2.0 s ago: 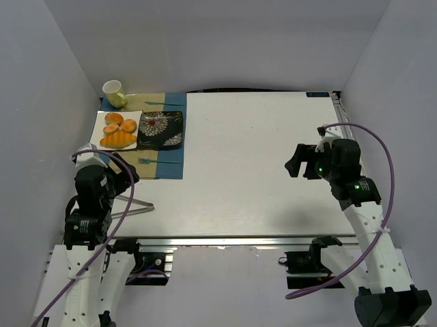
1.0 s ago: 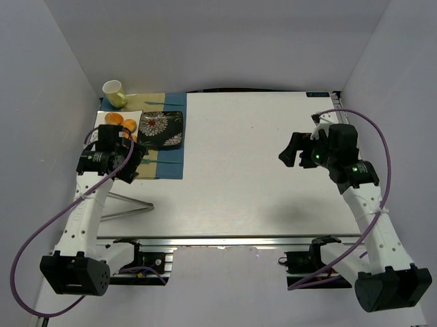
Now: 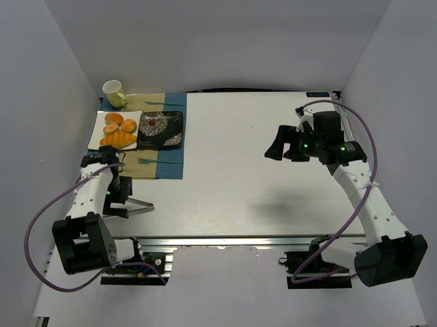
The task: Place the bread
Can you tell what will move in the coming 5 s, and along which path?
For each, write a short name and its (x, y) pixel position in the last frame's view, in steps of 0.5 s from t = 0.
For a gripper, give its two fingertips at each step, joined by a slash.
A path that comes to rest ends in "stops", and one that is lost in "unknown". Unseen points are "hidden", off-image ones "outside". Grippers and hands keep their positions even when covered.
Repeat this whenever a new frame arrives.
metal tongs: (127, 206) (127, 206) (127, 206) (127, 206) (126, 207) (124, 206) (113, 190) (99, 179) (98, 158) (118, 130) (123, 132)
robot's left gripper: (127, 216)/(130, 196) (126, 212)/(131, 192) (128, 215)/(132, 195) (130, 217)/(132, 197) (127, 216)/(129, 196) (126, 216)/(128, 200) (116, 199)/(119, 184) (104, 193)/(108, 178) (102, 169)/(107, 156) (125, 139)/(132, 128) (130, 141)/(137, 131)

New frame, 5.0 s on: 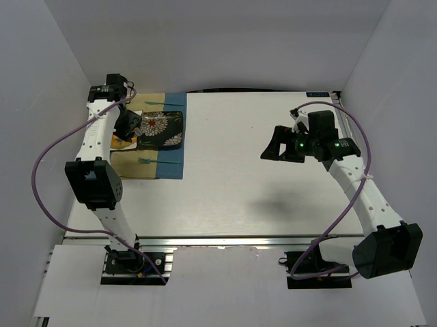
metal tongs: (123, 132) (124, 137) (124, 134) (125, 136) (126, 139) (125, 138) (124, 130) (140, 118) (156, 127) (157, 131) (157, 131)
striped orange croissant: (118, 140) (118, 140) (118, 140) (118, 140) (118, 140) (118, 140) (115, 138) hidden hidden (160, 129) (163, 129)
robot's left gripper: (130, 141)/(137, 131) (135, 144)/(140, 133) (136, 139)/(140, 128) (137, 142)/(140, 130) (139, 143)/(141, 135) (140, 139)/(141, 137) (134, 136)/(135, 134) (162, 118)/(163, 115) (173, 134)/(175, 133) (168, 141)/(175, 135) (165, 140)/(175, 131)
robot's right gripper: (262, 156)/(279, 158) (262, 157)/(279, 159) (262, 157)/(279, 159) (263, 157)/(280, 159) (263, 157)/(280, 158) (263, 157)/(281, 158) (263, 158)/(280, 159) (263, 155)/(281, 158) (271, 148)/(291, 151) stops

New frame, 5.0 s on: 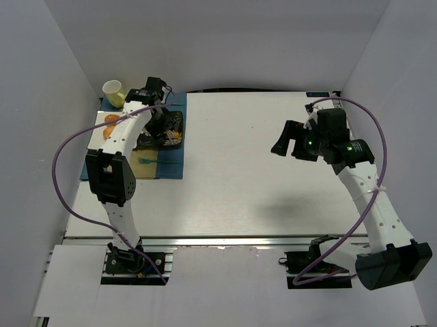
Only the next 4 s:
metal tongs: (157, 131) (152, 128) (129, 167) (128, 188) (132, 201) (136, 203) (137, 201) (135, 203) (133, 203)
robot's left gripper: (165, 140)/(175, 132) (159, 137)/(170, 128) (135, 168)/(142, 156) (133, 195)/(137, 184) (131, 211)/(135, 200) (136, 211)/(141, 200) (135, 208)/(141, 193) (133, 202)/(139, 186) (132, 180)/(139, 158)
robot's right gripper: (273, 149)/(293, 153) (273, 149)/(293, 153) (271, 154)/(290, 157) (267, 162)/(285, 162) (263, 164)/(281, 164) (264, 164)/(281, 164) (264, 164)/(282, 164) (264, 166)/(282, 165) (266, 163)/(285, 162)

